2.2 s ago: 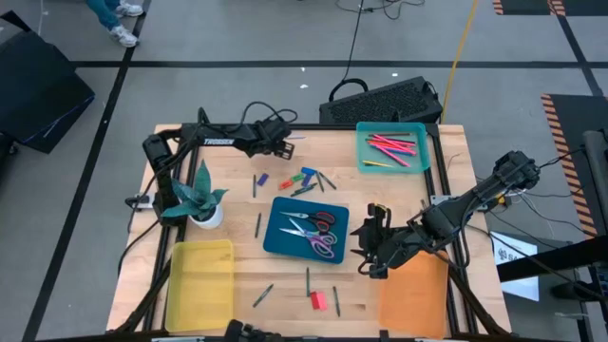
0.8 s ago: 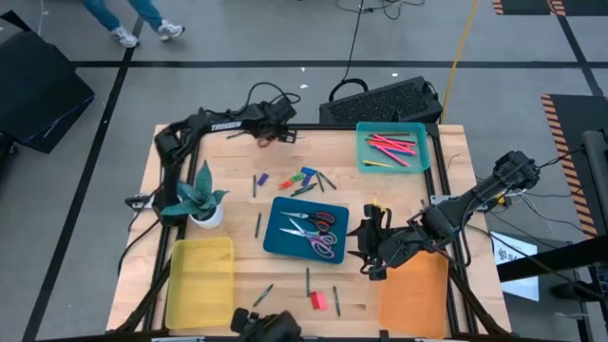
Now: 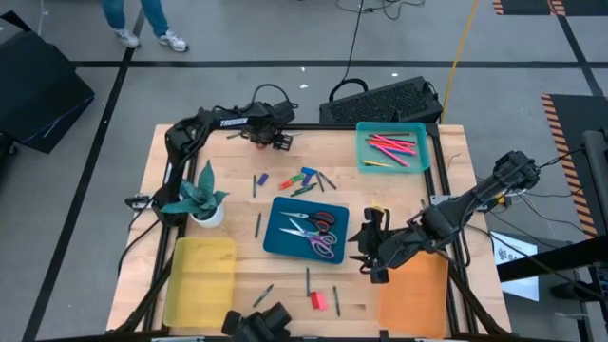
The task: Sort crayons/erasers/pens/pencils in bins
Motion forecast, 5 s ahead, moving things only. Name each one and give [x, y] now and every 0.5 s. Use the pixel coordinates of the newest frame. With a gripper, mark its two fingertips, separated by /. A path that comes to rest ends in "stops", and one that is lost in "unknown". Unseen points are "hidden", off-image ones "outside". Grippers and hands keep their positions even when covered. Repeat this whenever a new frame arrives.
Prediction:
red-handled scissors: [277, 139] [274, 142] [282, 139] [291, 136] [303, 191] [313, 234] [309, 230] [305, 227] stops
robot's left gripper: [262, 144]/[273, 148] [266, 158]/[270, 159] [269, 158]/[269, 159] [278, 154]/[278, 154] [283, 242]/[283, 243] [290, 241]/[291, 243] [290, 232]/[293, 239] [293, 187]/[298, 202] [268, 167]/[274, 181] [262, 180]/[267, 194] [266, 181]/[271, 194]
robot's right gripper: [349, 256]/[349, 242] [351, 256]/[350, 242] [352, 259]/[351, 245] [353, 251]/[352, 237] [355, 240]/[355, 226] [352, 244]/[351, 230] [352, 244]/[351, 228] [344, 224]/[346, 208] [299, 193]/[302, 178] [287, 186]/[292, 169] [297, 191]/[302, 175]

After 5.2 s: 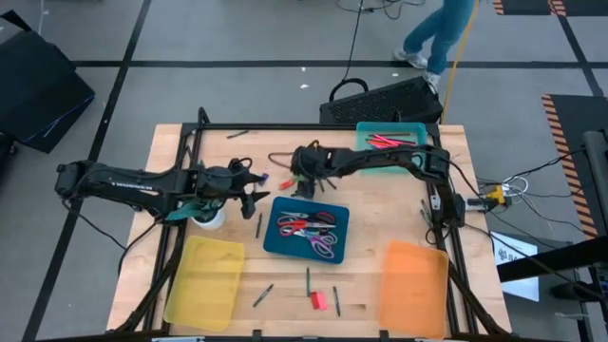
blue eraser: hidden [309, 171] [309, 171] [309, 171] [310, 171] [310, 171] [309, 172] [316, 170] [333, 165] [368, 241] [389, 287]
dark grey crayon: [320, 181] [320, 181] [325, 183] [333, 187] [340, 190] [346, 190] [351, 189] [354, 188] stops
dark grey crayon: [328, 181] [328, 181] [333, 180] [341, 180] [349, 180] [358, 177] stops
robot's left gripper: [266, 180]/[270, 193] [265, 179]/[270, 192] [266, 179]/[270, 192] [266, 179]/[270, 192] [266, 180]/[270, 193] [267, 180]/[271, 194] [267, 180]/[271, 193] [267, 180]/[271, 193] [267, 179]/[272, 193] [267, 179]/[273, 191] [274, 175]/[281, 187]
robot's right gripper: [299, 180]/[304, 163] [305, 178]/[311, 165] [318, 187]/[322, 175] [324, 190]/[329, 178] [302, 175]/[311, 160] [305, 176]/[313, 164] [312, 178]/[315, 172] [314, 173]/[316, 170] [331, 165]/[332, 162] [350, 257]/[349, 252] [405, 290]/[405, 286]

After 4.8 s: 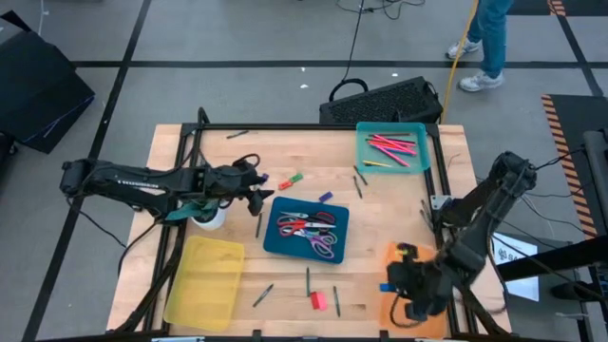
blue eraser: [389, 287] hidden hidden hidden hidden hidden hidden [412, 279] stops
purple eraser: [262, 179] [262, 179] [262, 179] [262, 179] [262, 179] hidden hidden hidden hidden [275, 172] [275, 172]
robot's left gripper: [268, 181]/[275, 192] [269, 165]/[279, 174] [269, 163]/[279, 172] [262, 166]/[273, 174] [257, 168]/[267, 176] [260, 174]/[270, 182] [260, 179]/[266, 183] [261, 180]/[263, 181] [274, 169]/[275, 169] [310, 151]/[310, 151] [323, 150]/[323, 150]
robot's right gripper: [389, 290]/[388, 286] [412, 289]/[412, 285] [415, 288]/[415, 284] [414, 288]/[415, 284] [413, 284]/[413, 274] [408, 290]/[409, 275] [391, 296]/[391, 281] [354, 272]/[351, 257] [335, 210]/[332, 194] [321, 172]/[324, 155] [322, 162]/[327, 146]

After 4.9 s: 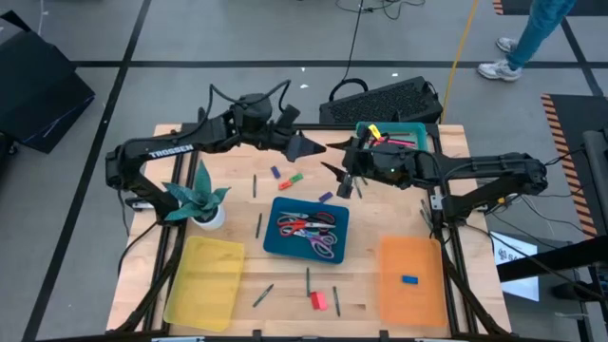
robot's left gripper: [326, 149]/[326, 149] [284, 148]/[288, 149] [272, 167]/[283, 165] [271, 178]/[280, 176] [276, 173]/[285, 170] [270, 174]/[282, 167] [267, 172]/[273, 171] [261, 170]/[271, 168] [258, 171]/[264, 169] [253, 174]/[262, 171] [258, 174]/[266, 170]
robot's right gripper: [322, 161]/[327, 145] [323, 170]/[327, 155] [341, 157]/[346, 141] [347, 155]/[353, 139] [346, 166]/[350, 150] [346, 171]/[350, 155] [346, 171]/[350, 154] [347, 169]/[351, 153] [347, 162]/[352, 146] stops

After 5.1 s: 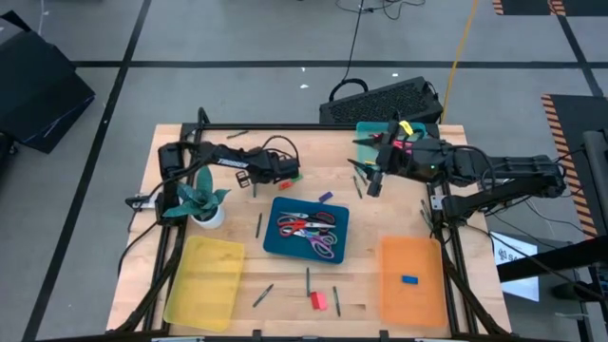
purple eraser: hidden hidden [288, 156] [305, 173] [308, 180] [312, 181] [332, 190] [359, 207] [403, 247] hidden [402, 284]
robot's left gripper: [259, 173]/[266, 170] [261, 172]/[264, 171] [288, 161]/[291, 160] [304, 176]/[304, 177] [308, 179]/[307, 180] [308, 176]/[308, 178] [311, 159]/[312, 163] [290, 143]/[297, 147] [274, 146]/[284, 151] [273, 158]/[283, 164] [275, 163]/[285, 169]
robot's right gripper: [348, 158]/[353, 142] [356, 159]/[360, 142] [334, 174]/[334, 158] [308, 173]/[307, 159] [306, 179]/[305, 173] [306, 179]/[306, 179] [316, 179]/[316, 179] [359, 201]/[359, 201] [419, 263]/[419, 263] [423, 298]/[423, 298] [418, 300]/[422, 296]

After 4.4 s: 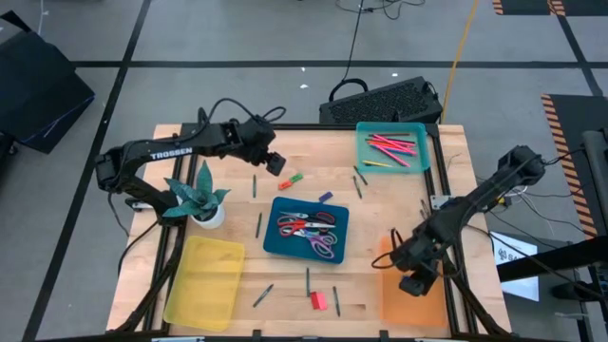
green eraser: [296, 178] [296, 178] [296, 178] hidden hidden hidden hidden hidden [330, 188] stops
robot's left gripper: [273, 157]/[283, 163] [275, 163]/[285, 169] [271, 163]/[281, 170] [290, 170]/[297, 180] [292, 172]/[300, 181] [295, 171]/[296, 172] [293, 160]/[295, 161] [311, 167]/[312, 168] [309, 165]/[310, 166] [305, 169]/[308, 171] [303, 178]/[306, 181]
robot's right gripper: [424, 296]/[424, 296] [418, 300]/[421, 296] [402, 288]/[404, 284] [358, 241]/[358, 235] [353, 233]/[353, 228] [349, 232]/[349, 227] [339, 215]/[338, 209] [332, 184]/[333, 176] [341, 191]/[342, 184] [333, 187]/[335, 175] [327, 194]/[329, 184]

